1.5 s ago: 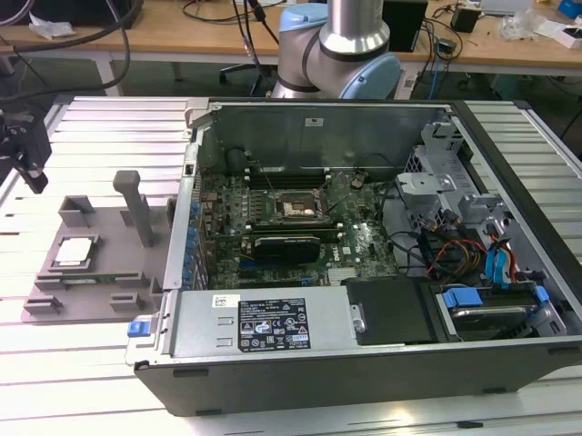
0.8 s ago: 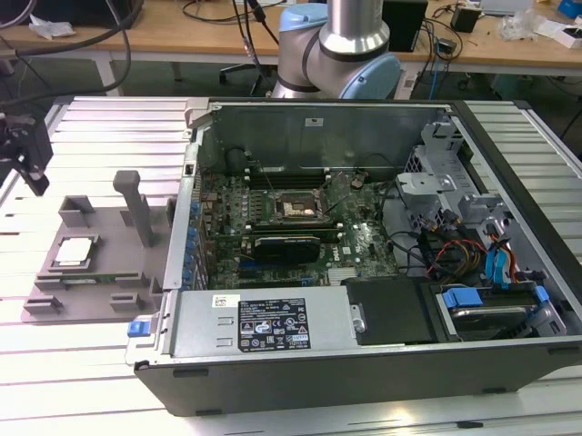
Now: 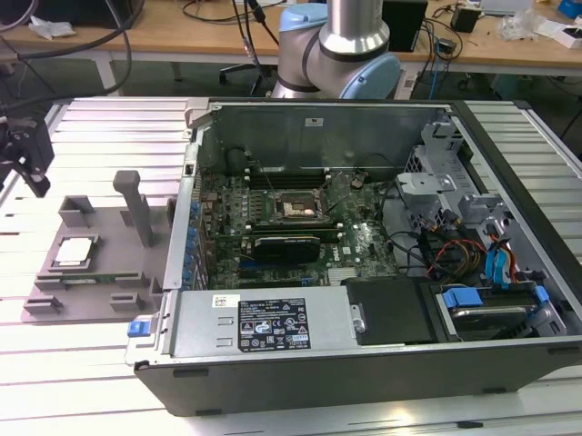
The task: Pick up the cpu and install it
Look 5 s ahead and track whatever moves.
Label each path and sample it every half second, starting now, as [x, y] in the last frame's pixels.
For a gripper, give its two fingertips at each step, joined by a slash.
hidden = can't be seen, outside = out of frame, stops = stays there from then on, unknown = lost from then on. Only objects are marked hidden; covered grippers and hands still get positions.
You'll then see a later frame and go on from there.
gripper: [44, 197]/outside [45, 198]/outside [46, 199]/[1, 199] [46, 200]/[1, 200] [47, 201]/[2, 201] [47, 202]/[3, 202] [48, 203]/[4, 203] [49, 204]/[5, 204] [49, 205]/[6, 206] [50, 206]/[6, 207] [52, 210]/[9, 210]

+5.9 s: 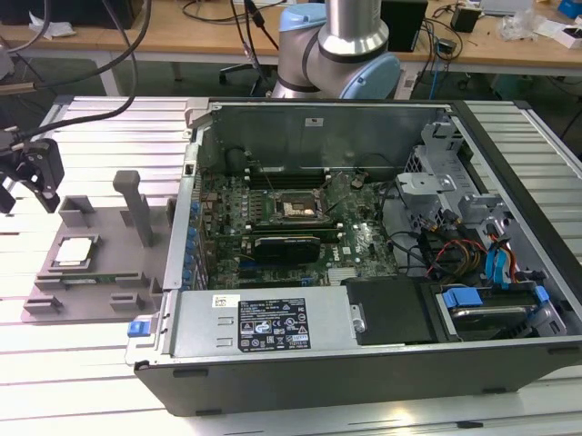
gripper: [54, 213]/[11, 213] [58, 216]/[15, 216] [61, 216]/[18, 218] [63, 218]/[20, 220] [64, 219]/[21, 222] [65, 221]/[22, 223] [66, 222]/[23, 224] [67, 223]/[24, 226] [67, 224]/[25, 227] stops

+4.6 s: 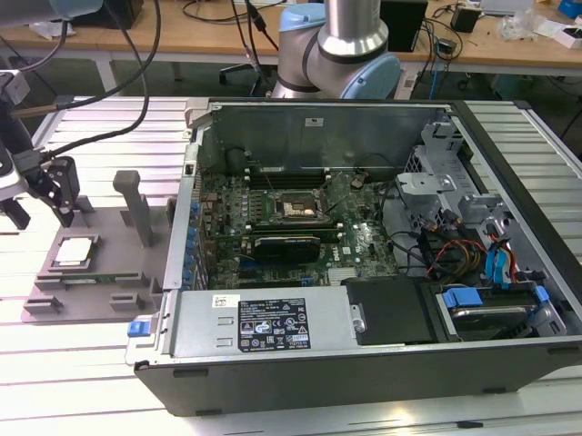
gripper: [68, 226]/[26, 229] [69, 228]/[28, 230] [70, 228]/[28, 231] [71, 230]/[30, 232] [74, 232]/[33, 235] [77, 235]/[37, 237] [80, 238]/[41, 241] [83, 242]/[43, 245] [84, 244]/[45, 247] [87, 247]/[49, 250] [90, 248]/[53, 251]

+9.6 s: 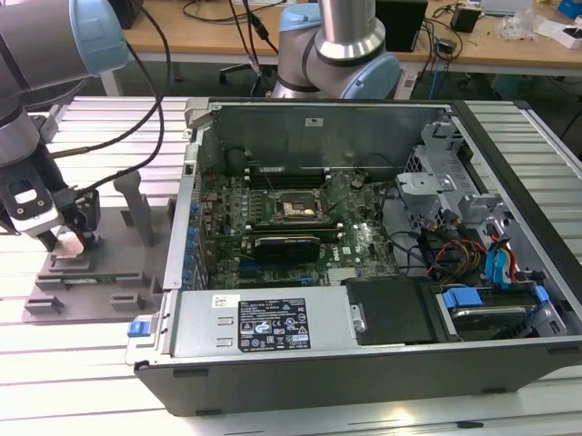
square silver CPU: [69, 244] [67, 242] [66, 240] [64, 238] [62, 235] [60, 232] [58, 229] [54, 224] [50, 219] [46, 214] [42, 208]
gripper: [88, 249]/[56, 251] [87, 246]/[54, 249] [85, 244]/[52, 246] [84, 242]/[51, 244] [83, 239]/[49, 242] [81, 237]/[47, 239] [79, 233]/[45, 236] [77, 229]/[42, 232] [74, 226]/[39, 228] [71, 220]/[35, 222] [66, 212]/[29, 214]

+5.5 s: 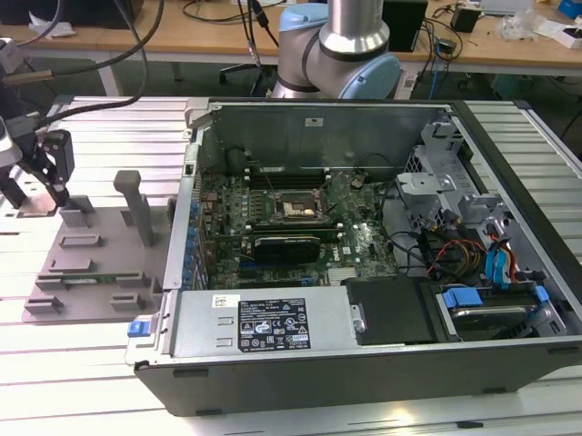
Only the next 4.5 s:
square silver CPU: [37, 203] [34, 198] [29, 191] [25, 185] [21, 179] [17, 171] [13, 164] [8, 157] [5, 152] [2, 146]
gripper: [63, 207]/[25, 209] [60, 201]/[21, 203] [56, 196]/[17, 198] [53, 190]/[13, 192] [49, 184]/[8, 186] [44, 176]/[2, 177] [41, 170]/outside [36, 162]/outside [33, 158]/outside [30, 153]/outside

